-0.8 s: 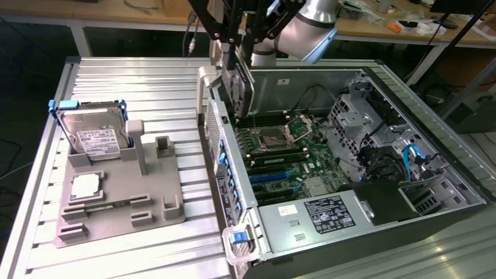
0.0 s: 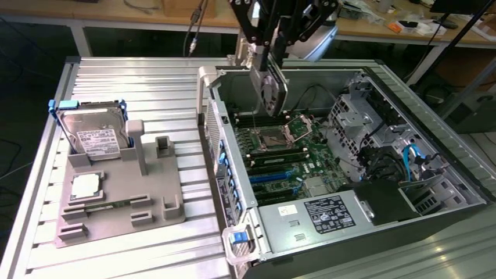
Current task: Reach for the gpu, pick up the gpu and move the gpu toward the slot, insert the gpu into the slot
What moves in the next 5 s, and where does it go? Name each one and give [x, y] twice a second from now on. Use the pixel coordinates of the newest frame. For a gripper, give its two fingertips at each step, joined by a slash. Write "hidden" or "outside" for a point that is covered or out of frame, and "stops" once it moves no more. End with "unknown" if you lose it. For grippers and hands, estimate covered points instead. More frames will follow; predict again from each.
graphics card: [267, 80] [283, 78] [296, 76] [309, 74] [320, 73] [322, 72] [324, 72] [327, 72] [329, 72] [327, 76] [325, 80]
gripper: [275, 65]/[264, 66] [291, 64]/[280, 65] [306, 63]/[295, 64] [320, 62]/[310, 63] [334, 61]/[324, 62] [340, 61]/[330, 62] [340, 61]/[330, 62] [340, 61]/[330, 62] [340, 62]/[330, 63] [339, 67]/[330, 68] [337, 72]/[328, 74]

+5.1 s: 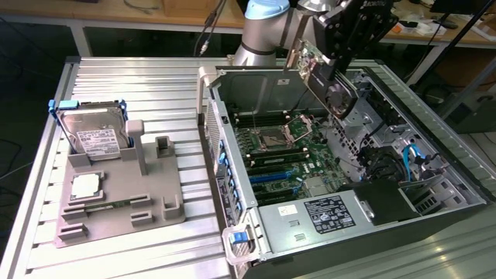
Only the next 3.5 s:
graphics card: [324, 81] [320, 85] [316, 89] [313, 92] [310, 95] [307, 98] [303, 101] [301, 104]
gripper: [336, 73]/[328, 75] [333, 77]/[325, 80] [330, 81]/[323, 85] [327, 85]/[321, 89] [324, 88]/[319, 93] [322, 91]/[318, 97] [319, 95]/[316, 101] [317, 98]/[315, 104]

